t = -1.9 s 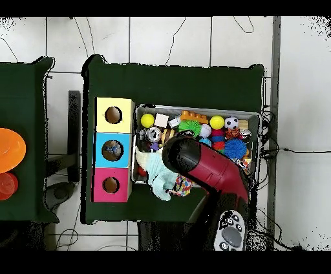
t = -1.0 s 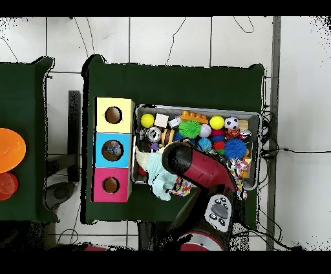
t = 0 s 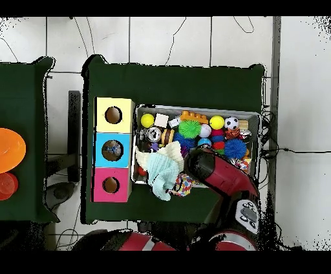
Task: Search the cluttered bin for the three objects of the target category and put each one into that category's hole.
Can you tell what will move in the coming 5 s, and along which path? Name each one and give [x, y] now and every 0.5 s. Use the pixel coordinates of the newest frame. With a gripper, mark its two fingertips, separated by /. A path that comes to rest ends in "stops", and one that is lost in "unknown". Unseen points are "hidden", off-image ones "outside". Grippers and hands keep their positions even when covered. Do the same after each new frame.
gripper: [210, 151]/[215, 160] [208, 147]/[213, 156] [203, 149]/[207, 157] [213, 165]/[218, 174] [214, 174]/[219, 183] [204, 172]/[209, 181] [199, 169]/[204, 178] [198, 167]/[203, 176] [199, 157]/[204, 166] [202, 143]/[207, 151] [208, 139]/[213, 148]

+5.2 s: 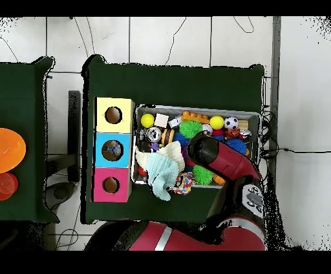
gripper: [208, 138]/[213, 147] [210, 137]/[214, 146] [206, 140]/[211, 148] [204, 139]/[209, 147] [200, 138]/[205, 147] [191, 138]/[196, 147] [183, 144]/[189, 152] [185, 146]/[191, 154] [194, 148]/[200, 157] [198, 152]/[203, 161] [197, 150]/[202, 159]

